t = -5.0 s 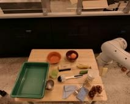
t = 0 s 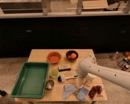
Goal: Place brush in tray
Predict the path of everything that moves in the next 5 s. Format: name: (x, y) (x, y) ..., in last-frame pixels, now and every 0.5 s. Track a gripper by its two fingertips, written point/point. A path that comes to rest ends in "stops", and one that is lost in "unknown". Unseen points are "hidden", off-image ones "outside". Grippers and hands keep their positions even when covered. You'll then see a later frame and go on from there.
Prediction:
robot's right gripper: (80, 86)/(76, 72) (79, 86)/(75, 73) (78, 86)/(74, 73) (78, 86)/(74, 73) (78, 86)/(74, 74) (77, 84)/(75, 76) (79, 85)/(74, 73) (79, 85)/(74, 73) (79, 85)/(74, 73) (78, 82)/(76, 77) (77, 80)/(77, 78)

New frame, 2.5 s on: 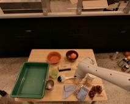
white and black dish brush: (69, 78) (69, 78) (69, 79) (69, 79) (70, 79) (70, 80) (68, 79) (66, 78) (65, 78) (63, 77) (62, 77)
robot's right gripper: (77, 84)/(75, 76) (79, 85)/(74, 73) (79, 85)/(74, 73) (79, 85)/(74, 73) (78, 82)/(76, 77) (77, 80)/(77, 78) (78, 79)/(77, 77) (78, 78)/(77, 76) (76, 76)/(75, 74) (72, 74)/(71, 72) (69, 72)/(68, 70)

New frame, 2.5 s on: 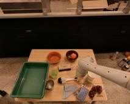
white and black dish brush: (70, 80) (68, 79) (66, 78) (65, 78) (63, 77) (62, 77) (60, 76) (58, 75) (57, 75) (55, 74) (54, 73)
light green cup: (54, 74) (54, 74) (54, 74) (53, 73) (53, 73) (53, 73) (53, 73) (53, 72) (53, 72) stops
robot's right gripper: (77, 80)/(77, 78) (78, 79)/(77, 77) (78, 78)/(77, 76) (76, 76)/(75, 74) (72, 74)/(71, 72) (69, 72)/(68, 70) (66, 71)/(65, 70) (62, 71)/(61, 70) (60, 72)/(59, 70) (56, 72)/(55, 71) (54, 72)/(53, 71)

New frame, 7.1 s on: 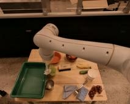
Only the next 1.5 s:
white and black dish brush: (47, 66) (40, 68) (36, 71) (34, 74)
robot's right gripper: (47, 65)/(45, 63) (40, 66)/(38, 64) (37, 67)/(35, 66) (35, 69)/(33, 68)

